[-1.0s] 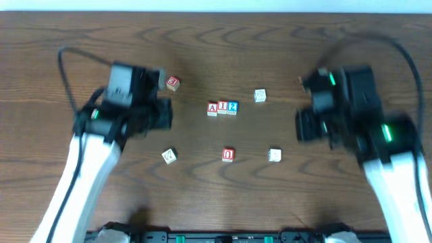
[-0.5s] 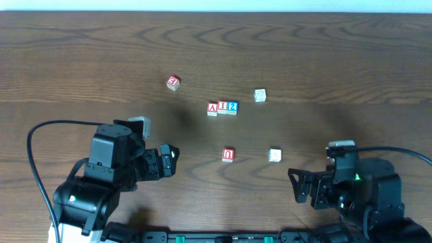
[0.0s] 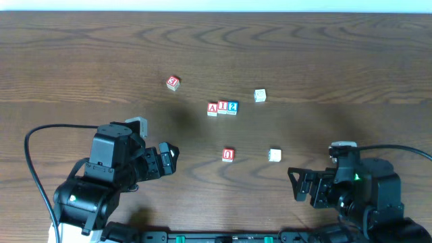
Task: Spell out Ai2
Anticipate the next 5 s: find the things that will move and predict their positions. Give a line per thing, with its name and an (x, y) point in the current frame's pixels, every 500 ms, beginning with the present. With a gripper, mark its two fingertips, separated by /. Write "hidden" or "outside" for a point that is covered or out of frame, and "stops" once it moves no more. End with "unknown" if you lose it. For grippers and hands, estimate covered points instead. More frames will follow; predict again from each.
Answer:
robot's left gripper: (147, 155)/(178, 151) (125, 153)/(160, 152) (109, 159)/(142, 155) (107, 157)/(140, 153) stops
robot's right gripper: (290, 171)/(324, 171) (290, 171)/(324, 171) (289, 171)/(324, 172) (289, 171)/(324, 172) (289, 171)/(324, 172) (295, 161)/(331, 159) (301, 169)/(340, 162) (292, 176)/(326, 170) stops

